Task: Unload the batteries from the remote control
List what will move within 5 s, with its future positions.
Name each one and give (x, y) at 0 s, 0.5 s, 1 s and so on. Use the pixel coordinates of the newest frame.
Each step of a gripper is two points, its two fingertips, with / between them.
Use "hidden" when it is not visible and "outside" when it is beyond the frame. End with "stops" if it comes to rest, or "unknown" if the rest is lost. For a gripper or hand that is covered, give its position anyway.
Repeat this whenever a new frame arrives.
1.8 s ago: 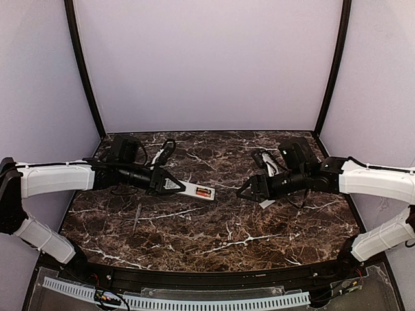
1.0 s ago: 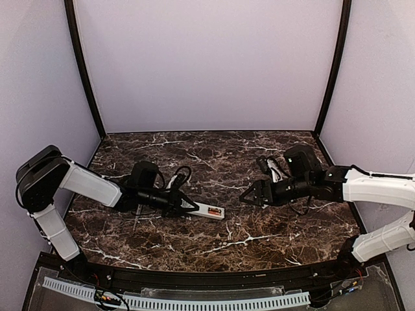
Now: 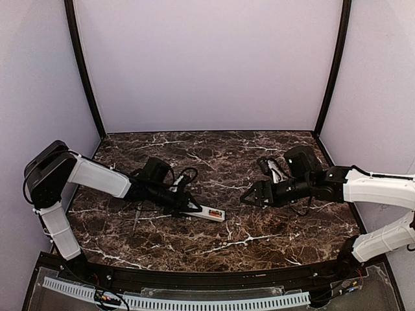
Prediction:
thin clear-handled screwdriver: (137, 218) (137, 218) (137, 218) (137, 218) (137, 218) (137, 218) (138, 217) (149, 207) (174, 189) (194, 187) (201, 193)
robot's left gripper: (195, 214)/(201, 210) (186, 210)/(198, 208) (175, 210)/(188, 211) (156, 198)/(169, 200) (128, 212)/(141, 214) (129, 222)/(136, 223) (136, 223)/(138, 224) (143, 214)/(145, 215) (171, 190)/(173, 191) (193, 189)/(194, 191) (198, 193)/(199, 195)
robot's right gripper: (241, 200)/(255, 201) (242, 201)/(256, 201) (242, 200)/(257, 201) (242, 200)/(256, 201) (242, 201)/(256, 202) (242, 202)/(256, 202) (242, 203)/(256, 203) (242, 202)/(256, 203) (237, 196)/(249, 199) (228, 191)/(239, 199) (218, 187)/(228, 198)

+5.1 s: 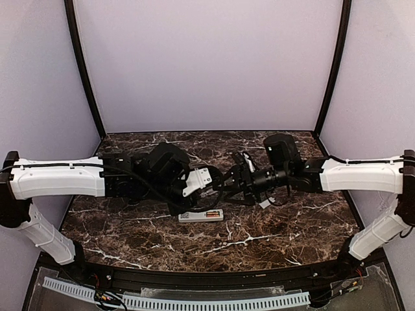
thin clear-handled screwdriver: (203, 195) (207, 197) (210, 198) (211, 200) (212, 200) (212, 200) (214, 201) (238, 200) (249, 198) stops
robot's left gripper: (198, 196)/(199, 198) (199, 197)/(199, 199) (198, 197)/(199, 200) (197, 198)/(197, 201) (197, 198)/(197, 200) (197, 197)/(197, 200) (194, 193)/(199, 214) (189, 193)/(197, 209) (181, 196)/(192, 202) (180, 204)/(189, 207) (184, 215)/(192, 217)
robot's right gripper: (213, 188)/(223, 200) (206, 191)/(213, 201) (203, 195)/(208, 203) (202, 194)/(206, 200) (202, 195)/(204, 199) (203, 196)/(204, 198) (209, 202)/(210, 203) (238, 197)/(239, 199) (249, 196)/(250, 197) stops

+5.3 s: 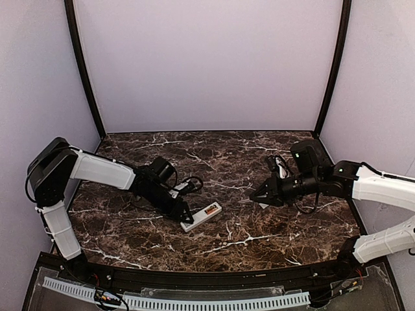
white remote control: (201, 217) (205, 219) (210, 215) (211, 215) (210, 216) (210, 216) (210, 216) (210, 216) (210, 216) (210, 216) (216, 222)
thin clear-handled screwdriver: (252, 200) (253, 200) (256, 200) (259, 201) (261, 202) (263, 203) stops
robot's left gripper: (186, 221)/(193, 222) (199, 233)/(206, 235) (216, 230)/(222, 230) (228, 222)/(234, 220) (211, 203)/(218, 207) (188, 200)/(193, 213) (186, 201)/(186, 215) (188, 209)/(187, 221) (191, 208)/(190, 221) (192, 212)/(191, 220) (197, 218)/(196, 227)
robot's right gripper: (251, 197)/(253, 198) (253, 197)/(254, 198) (257, 197)/(259, 198) (259, 200)/(261, 201) (262, 200)/(263, 201) (263, 201)/(265, 202) stops

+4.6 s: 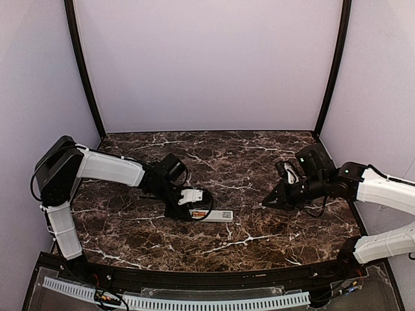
white remote control: (210, 216) (218, 226) (224, 240) (226, 247) stops
thin clear-handled screwdriver: (264, 205) (266, 203) (272, 204) (274, 205) (273, 206) (272, 204) (271, 204) (271, 204) (270, 204) stops
robot's left gripper: (192, 212)/(191, 221) (199, 220)/(199, 230) (204, 240)/(204, 250) (204, 243)/(205, 256) (204, 237)/(206, 256) (184, 212)/(195, 241) (179, 224)/(189, 252) (190, 236)/(196, 260) (201, 238)/(205, 261) (206, 242)/(209, 259) (208, 245)/(210, 256)
robot's right gripper: (264, 203)/(266, 203) (266, 199)/(268, 200) (272, 202)/(274, 203) (275, 203)/(277, 204) (273, 204)/(275, 205) (272, 201)/(275, 202) (271, 202)/(273, 203) stops

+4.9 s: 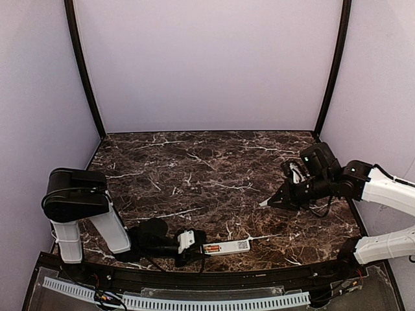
white remote control: (225, 247) (229, 234) (229, 223) stops
thin clear-handled screwdriver: (268, 205) (262, 203) (249, 209) (242, 218) (238, 220) (236, 220) stops
robot's left gripper: (208, 245)/(210, 256) (210, 230)/(212, 242) (211, 221)/(214, 232) stops
robot's right gripper: (269, 203)/(271, 204) (261, 201)/(263, 202) (248, 207)/(250, 207) (244, 215)/(246, 215) (237, 218)/(240, 218) (235, 218)/(238, 218) stops

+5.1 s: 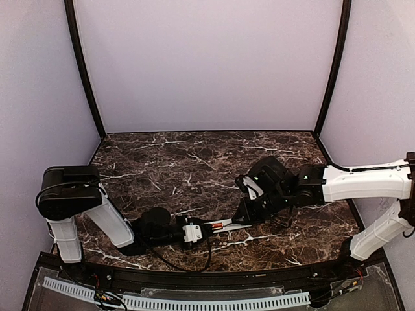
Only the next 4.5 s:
thin clear-handled screwdriver: (235, 222) (235, 223) (234, 224) (231, 224) (225, 221) (231, 220) (234, 223) stops
robot's right gripper: (233, 221)/(236, 221) (234, 221)/(237, 221) (233, 223)/(236, 222) (231, 223)/(234, 223) (224, 220)/(226, 220) (231, 219)/(234, 218) (234, 221)/(236, 221) (235, 223)/(237, 223) stops

